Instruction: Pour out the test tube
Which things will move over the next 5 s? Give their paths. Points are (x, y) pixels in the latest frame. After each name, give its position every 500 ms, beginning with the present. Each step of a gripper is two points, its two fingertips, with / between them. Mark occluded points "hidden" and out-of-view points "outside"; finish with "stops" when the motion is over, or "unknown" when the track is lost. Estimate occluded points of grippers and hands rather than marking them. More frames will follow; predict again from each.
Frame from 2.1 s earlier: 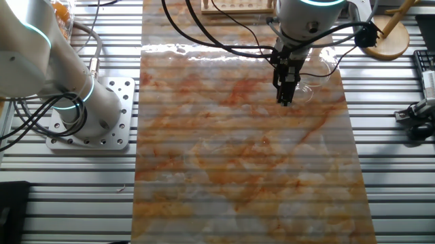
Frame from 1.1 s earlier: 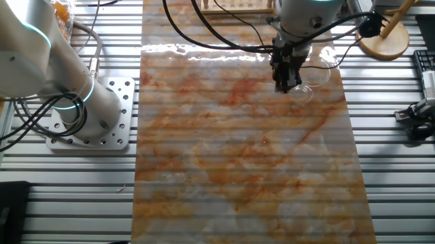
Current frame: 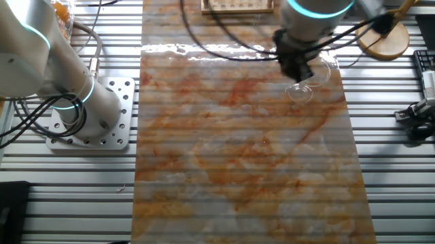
gripper: (287, 73)/(287, 73) (292, 67)/(292, 67) (294, 65)/(294, 65) (295, 64)/(295, 64) (295, 64)/(295, 64) (294, 64)/(294, 64) (293, 65)/(293, 65) (293, 65)/(293, 65) (293, 65)/(293, 65) (289, 36)/(289, 36) (285, 20)/(285, 20)

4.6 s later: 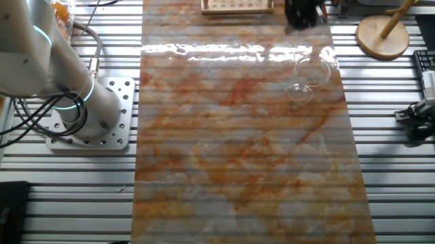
gripper: (286, 29)/(286, 29) (285, 20)/(285, 20) (284, 21)/(284, 21) (280, 12)/(280, 12) outside outside outside outside outside outside outside

